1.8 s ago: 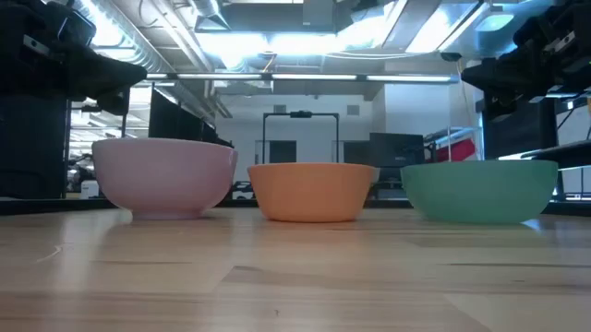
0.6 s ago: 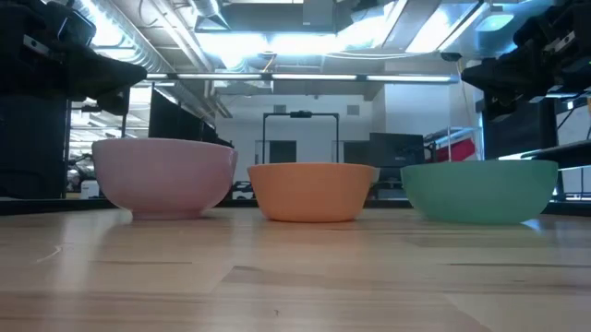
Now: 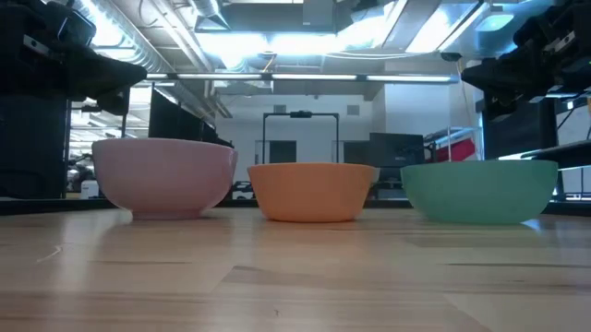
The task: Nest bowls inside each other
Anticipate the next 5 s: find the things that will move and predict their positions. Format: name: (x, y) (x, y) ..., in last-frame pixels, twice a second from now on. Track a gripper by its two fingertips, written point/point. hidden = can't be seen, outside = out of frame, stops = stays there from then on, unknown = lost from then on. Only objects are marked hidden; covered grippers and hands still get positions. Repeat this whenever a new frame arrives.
orange bowl: (311, 192) (311, 192) (311, 192) (311, 192) (311, 192) (311, 192) (310, 146) (269, 137) (203, 153) (163, 162) hidden
robot's left gripper: (144, 76)/(144, 76) (148, 70)/(148, 70) (184, 48)/(183, 43) (267, 66)/(274, 53) (292, 135)/(300, 128) (283, 186)/(289, 183) (300, 162)/(302, 161) (235, 81)/(235, 81) (184, 120)/(184, 120) (169, 166)/(169, 166) (179, 148)/(178, 145)
robot's right gripper: (461, 77)/(461, 77) (460, 78)/(460, 78) (460, 72)/(460, 72) (463, 47)/(463, 47) (465, 64)/(465, 64) (466, 78)/(466, 78) (465, 88)/(465, 88) (467, 91)/(467, 91) (465, 92)/(465, 92) (465, 97)/(465, 97) (465, 93)/(464, 103)

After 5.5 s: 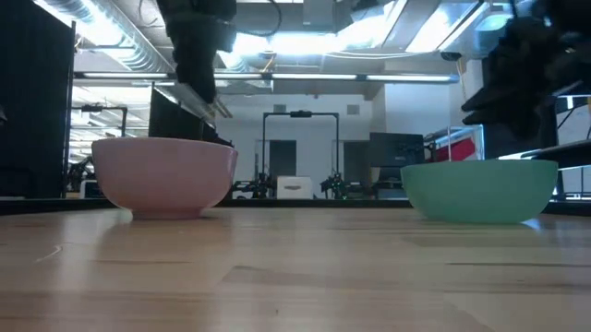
green bowl: (479, 191) (479, 191) (479, 191) (479, 191) (410, 134) (291, 107) (191, 90) (169, 108) (153, 126) (164, 141) (166, 144)
robot's left gripper: (209, 105)/(211, 99) (205, 101)/(205, 95) (194, 102)/(191, 96) (195, 102)/(191, 96) (190, 102)/(186, 96) (152, 70)/(149, 61) (130, 51)/(127, 41) (131, 51)/(128, 41) (132, 51)/(129, 41) (143, 53)/(142, 44) (175, 73)/(167, 64)
robot's right gripper: (461, 109)/(462, 119) (453, 142)/(456, 145) (462, 167)/(464, 168) (461, 184)/(462, 185) (414, 151)/(414, 151) (274, 100)/(274, 100) (228, 124)/(228, 124) (220, 129)/(221, 131) (205, 126)/(215, 143) (228, 122)/(239, 139) (276, 80)/(281, 95)

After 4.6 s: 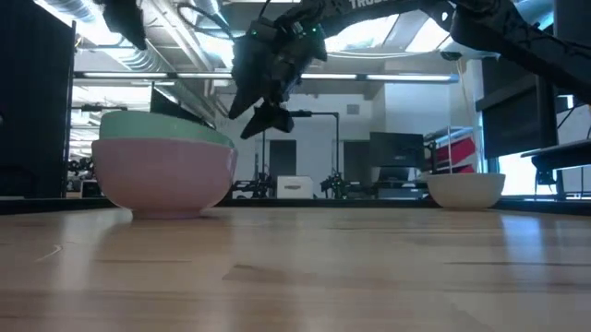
pink bowl: (164, 178) (164, 178) (164, 178) (189, 175) (213, 172) (297, 175) (323, 179) stops
green bowl: (166, 144) (166, 144) (166, 144) (191, 141) (215, 137) (298, 142) (324, 145) stops
robot's left gripper: (147, 53)/(146, 44) (173, 73)/(163, 62) (140, 123)/(129, 113) (151, 171)/(137, 168) (198, 159)/(194, 158) (279, 163)/(277, 163) (302, 168)/(299, 169) (310, 155)/(297, 153) (278, 88)/(268, 83) (221, 28)/(219, 19) (202, 21)/(199, 13)
robot's right gripper: (234, 120)/(244, 137) (285, 58)/(290, 72) outside outside outside outside outside outside (404, 21)/(406, 33) (438, 137)/(448, 138) (438, 176)/(449, 176)

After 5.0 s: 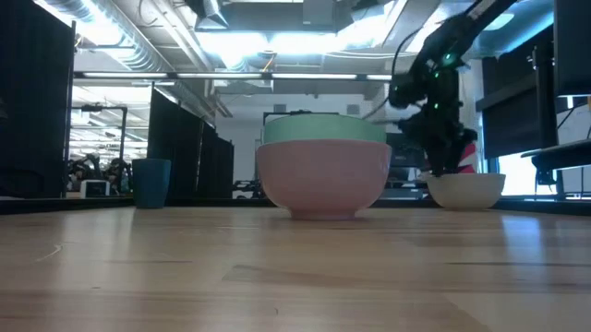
beige bowl: (465, 191) (463, 191) (389, 109) (340, 75) (327, 114) (319, 137) stops
robot's left gripper: (202, 21)/(199, 13) (197, 22)/(192, 14) (197, 25)/(194, 19) (194, 27)/(194, 20) (194, 25)/(194, 17) (195, 25)/(194, 17) outside outside outside outside outside
robot's right gripper: (438, 176)/(449, 176) (443, 195)/(443, 195) (388, 108)/(388, 108) (321, 68)/(321, 68) (314, 131)/(314, 131) (323, 119)/(323, 124) (350, 5)/(351, 20) outside/(359, 12) outside/(361, 11) outside/(361, 11) (367, 2)/(369, 16)

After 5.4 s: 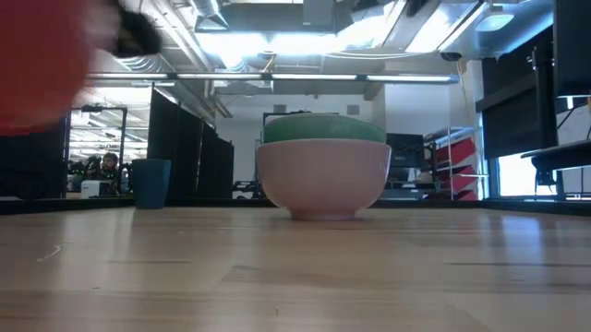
red bowl: (13, 61) (255, 82) (316, 112) (318, 119) (319, 125) stops
dark blue cup: (151, 184) (151, 184) (151, 184) (151, 184) (151, 184) (151, 184) (151, 184) (151, 184) (151, 184) (175, 163) (203, 152)
robot's left gripper: (42, 54)/(42, 54) (256, 72)/(256, 72) (302, 102)/(302, 102) (307, 114)/(307, 114) (314, 113)/(314, 110) (283, 100)/(285, 95) (194, 104)/(199, 103) (156, 145)/(161, 146) (151, 168)/(156, 170) (180, 149)/(180, 149) (196, 130)/(196, 130)
robot's right gripper: (400, 6)/(401, 18) (487, 11)/(490, 34) (515, 20)/(519, 48) (516, 19)/(519, 47) (515, 17)/(519, 46) (517, 18)/(519, 46) (508, 17)/(509, 44) (508, 17)/(514, 45) (509, 18)/(518, 47) (521, 24)/(527, 52) (528, 31)/(529, 55)

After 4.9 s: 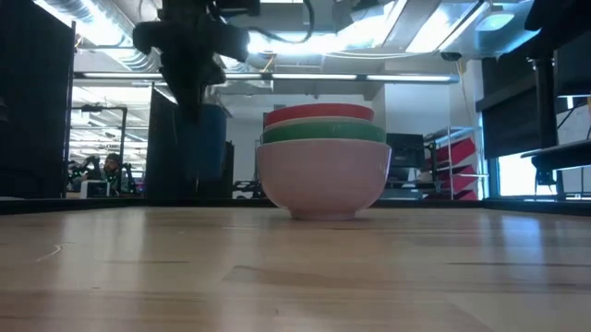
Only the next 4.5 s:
dark blue cup: (200, 142) (204, 168) (200, 178) stops
robot's left gripper: (193, 124)/(193, 124) (199, 148)/(199, 148) (189, 161)/(189, 161) (194, 162)/(194, 162) (196, 158)/(193, 157) (182, 95)/(179, 93) (116, 34)/(116, 34) (104, 60)/(104, 60) (148, 49)/(148, 49) (147, 31)/(147, 31)
robot's right gripper: (528, 31)/(530, 55) (534, 30)/(534, 55) (535, 28)/(534, 54) (535, 27)/(534, 54) (535, 27)/(534, 54) (535, 31)/(534, 54) (524, 37)/(525, 50) (473, 46)/(474, 47) (454, 52)/(454, 52) (455, 52)/(455, 52)

